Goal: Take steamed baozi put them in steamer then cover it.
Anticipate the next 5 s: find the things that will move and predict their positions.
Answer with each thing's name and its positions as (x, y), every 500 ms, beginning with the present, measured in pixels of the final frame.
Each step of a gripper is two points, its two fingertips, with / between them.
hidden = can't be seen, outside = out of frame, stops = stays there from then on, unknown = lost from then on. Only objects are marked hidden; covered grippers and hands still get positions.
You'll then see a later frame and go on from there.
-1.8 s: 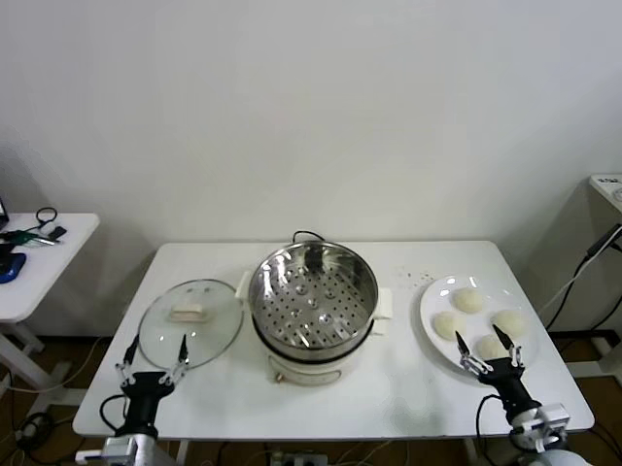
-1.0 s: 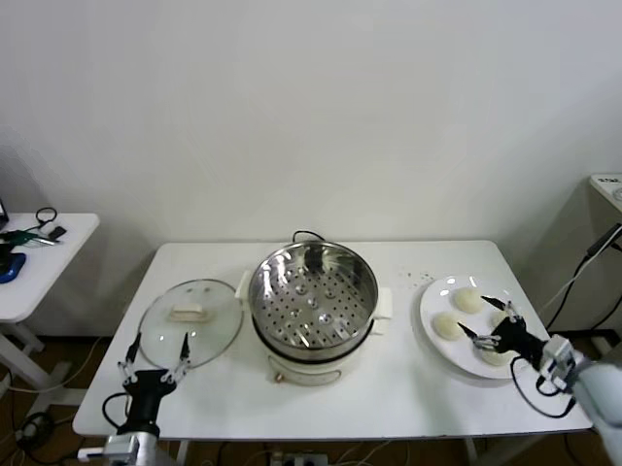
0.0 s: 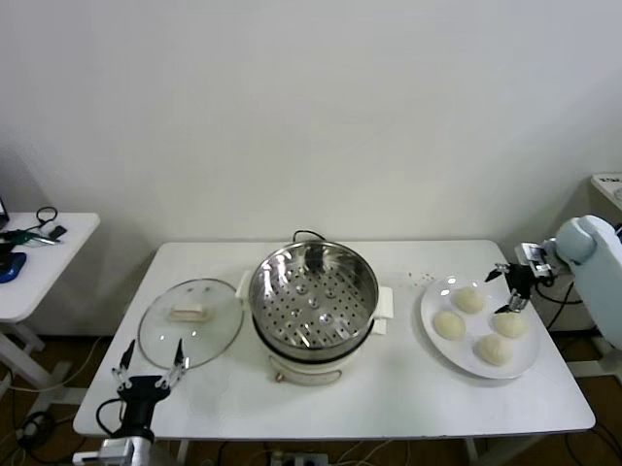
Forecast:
white baozi: (468, 300) (468, 300) (468, 300) (468, 290) (468, 281) (456, 268) (401, 265) (346, 263) (303, 265) (309, 276) (311, 278)
robot's left gripper: (133, 339)/(179, 338) (136, 343)/(181, 342) (135, 346)/(180, 345) (135, 346)/(180, 345) (131, 348)/(177, 347) (127, 348)/(173, 346) (132, 349)/(178, 347) (130, 348)/(176, 347) (125, 351)/(172, 349) (124, 354)/(170, 352) (123, 356)/(170, 354)
robot's right gripper: (488, 284)/(497, 315) (472, 283)/(483, 312) (466, 286)/(476, 315) (466, 291)/(474, 314) (467, 283)/(477, 305) (443, 241)/(461, 261) (373, 218)/(398, 231) (308, 240)/(337, 245) (292, 270)/(321, 271) (296, 277)/(329, 279) (301, 268)/(337, 272)

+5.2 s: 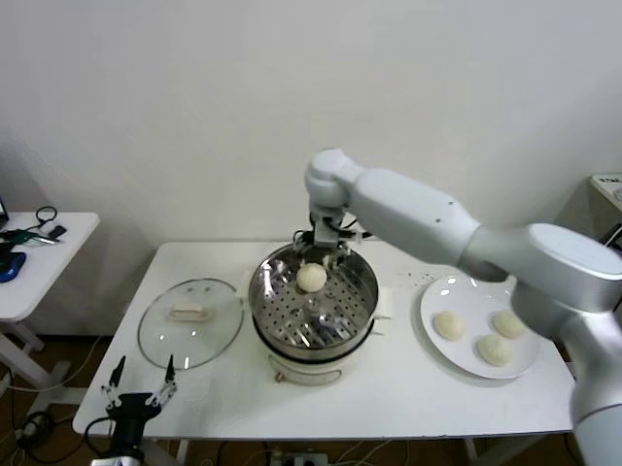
white baozi: (448, 325) (448, 325) (448, 325) (448, 325) (448, 325) (448, 325) (434, 308) (398, 267) (362, 226) (299, 257) (286, 292)
robot's left gripper: (123, 356)/(170, 354) (125, 354)/(172, 352) (128, 352)/(175, 350) (126, 353)/(173, 352) (124, 357)/(171, 355) (123, 358)/(170, 356) (122, 358)/(169, 356) (128, 356)/(175, 354) (131, 354)/(179, 354) (129, 347)/(177, 347) (129, 340)/(177, 339)
robot's right gripper: (310, 257)/(346, 264) (364, 229)/(387, 258) (435, 258)/(443, 291) (462, 300)/(468, 332) (452, 310)/(458, 341) (450, 317)/(456, 343) (453, 307)/(458, 330) (422, 245)/(427, 268) (353, 222)/(357, 246) (301, 256)/(307, 281) (289, 286)/(296, 310)

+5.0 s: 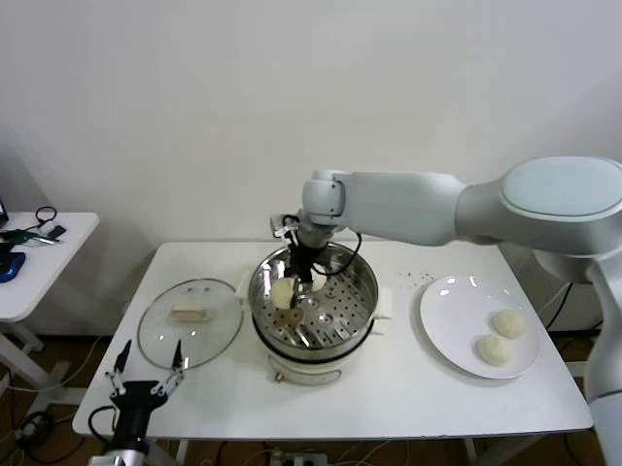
white baozi: (286, 292) (286, 304) (286, 309) stops
white baozi: (494, 349) (494, 349) (494, 349) (494, 349) (494, 349) (494, 349) (494, 349) (494, 349) (490, 342) (470, 307) (418, 263)
robot's left gripper: (129, 340)/(177, 339) (129, 338)/(177, 338) (129, 335)/(177, 335) (127, 336)/(175, 336) (126, 336)/(173, 335) (124, 343)/(172, 342) (125, 350)/(172, 349) (124, 356)/(171, 355) (122, 360)/(169, 358) stops
robot's right gripper: (289, 286)/(296, 310) (289, 294)/(297, 324) (296, 279)/(306, 311) (358, 253)/(371, 286) (437, 281)/(451, 316) (478, 317)/(492, 351) (495, 333)/(509, 366) (494, 335)/(508, 365) (492, 335)/(504, 360) (469, 292)/(488, 315) (404, 240)/(431, 256)

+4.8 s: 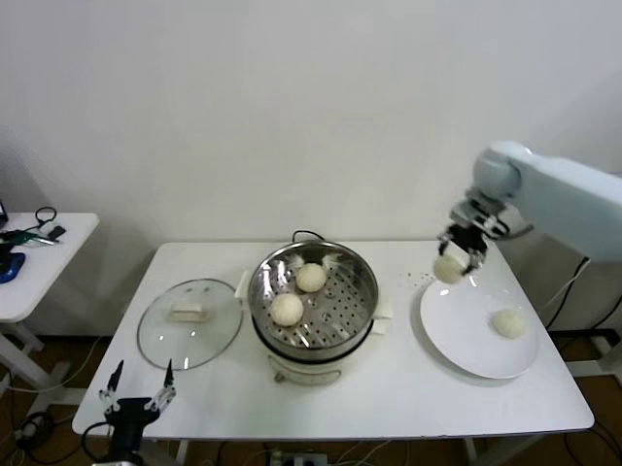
white baozi: (449, 269) (371, 255) (328, 303) (323, 323) (321, 332) stops
robot's left gripper: (121, 360)/(169, 359) (121, 361)/(169, 360) (119, 362)/(166, 361) (117, 367)/(164, 364) (117, 367)/(164, 365) (117, 364)/(164, 362) (117, 362)/(165, 361) (120, 363)/(168, 362) (121, 370)/(168, 369) (125, 373)/(172, 372) (123, 377)/(170, 376)
robot's right gripper: (436, 253)/(460, 272) (354, 251)/(384, 261) (314, 301)/(345, 302) (308, 326)/(340, 324) (306, 326)/(346, 323) (319, 279)/(358, 285) (395, 250)/(422, 277) (469, 276)/(484, 308) (504, 300)/(517, 332) (509, 308)/(521, 340) (509, 313)/(518, 338)

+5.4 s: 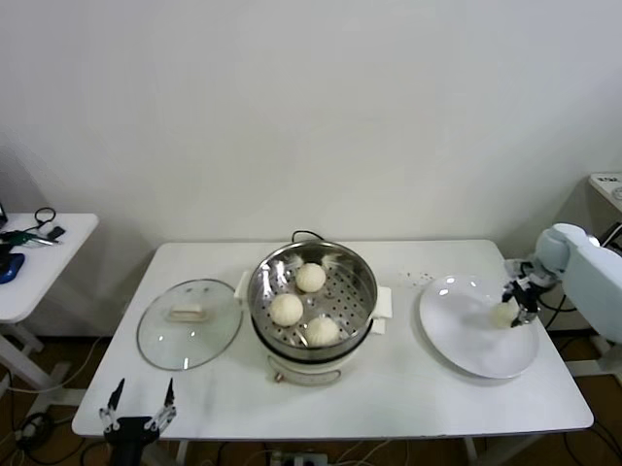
white baozi: (505, 315) (459, 256) (387, 232) (372, 254) (356, 277) (341, 299) stops
robot's left gripper: (123, 379)/(170, 377) (130, 370)/(177, 369) (140, 364)/(186, 364) (139, 359)/(186, 359) (136, 359)/(182, 359) (136, 360)/(182, 359) (134, 356)/(181, 356) (132, 350)/(179, 350) (127, 343)/(175, 345) (125, 325)/(172, 337) (150, 319)/(173, 344)
robot's right gripper: (506, 304)/(514, 327) (455, 248)/(462, 270) (388, 224)/(393, 248) (358, 258)/(364, 283) (346, 280)/(352, 305) (345, 281)/(353, 311) (347, 260)/(354, 292) (359, 233)/(359, 268) (382, 209)/(363, 239) (423, 217)/(394, 237) (462, 257)/(428, 268)

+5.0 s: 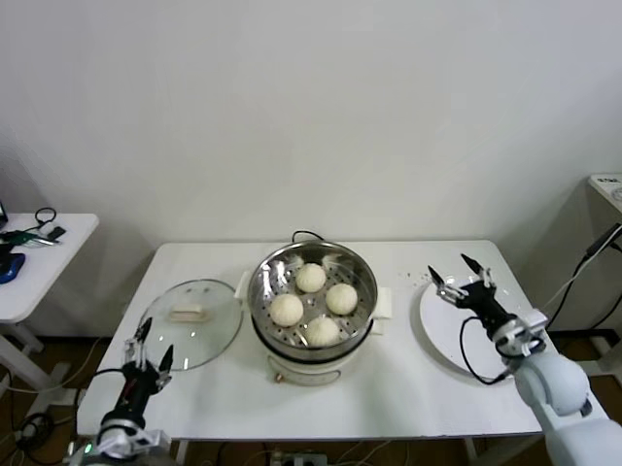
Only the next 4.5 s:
glass lid with cream handle: (191, 324) (191, 324) (191, 324) (191, 324) (191, 321) (191, 319) (185, 318) (175, 317) (148, 310) (154, 289)
robot's left gripper: (150, 319)/(173, 344) (170, 310)/(180, 336) (178, 299)/(184, 323) (182, 287)/(188, 311) (183, 280)/(189, 303) (185, 286)/(189, 299) (188, 292)/(189, 295) (173, 286)/(174, 289) (146, 276)/(147, 279) (139, 253)/(140, 255)
robot's right gripper: (462, 257)/(428, 268) (470, 283)/(435, 293) (472, 293)/(438, 303) (469, 296)/(435, 307) (460, 297)/(427, 308) (455, 298)/(422, 310) stops

